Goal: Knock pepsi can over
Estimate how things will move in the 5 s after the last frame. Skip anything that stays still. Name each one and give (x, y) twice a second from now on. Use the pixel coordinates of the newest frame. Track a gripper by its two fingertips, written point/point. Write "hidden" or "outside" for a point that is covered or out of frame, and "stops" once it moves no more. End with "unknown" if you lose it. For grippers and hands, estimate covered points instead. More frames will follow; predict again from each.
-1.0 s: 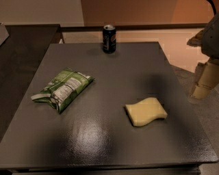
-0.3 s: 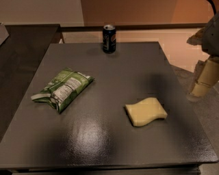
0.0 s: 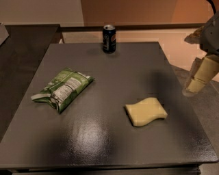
robot gripper with yellow fingers: (187, 93)/(186, 40) (172, 84)/(175, 35) (156, 75)/(163, 30) (142, 66)/(152, 28) (128, 58)/(142, 26) (120, 55)/(135, 27) (113, 51)/(128, 28) (110, 49)/(124, 29) (107, 47)/(119, 29) (105, 45)/(114, 31) (103, 41)/(107, 34)

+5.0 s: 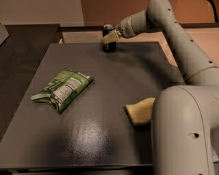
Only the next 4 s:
blue pepsi can: (109, 39) (108, 38) (111, 39) (115, 41) (119, 46) (121, 51) (124, 56) (125, 59) (125, 62)
robot gripper with yellow fingers: (103, 41)/(107, 34) (102, 40)/(106, 35) (105, 41)/(108, 36) (109, 44)/(112, 38) (113, 50)/(115, 44) (115, 56)/(117, 49) (118, 61)/(120, 54) (119, 65)/(120, 57) (119, 69)/(121, 61)

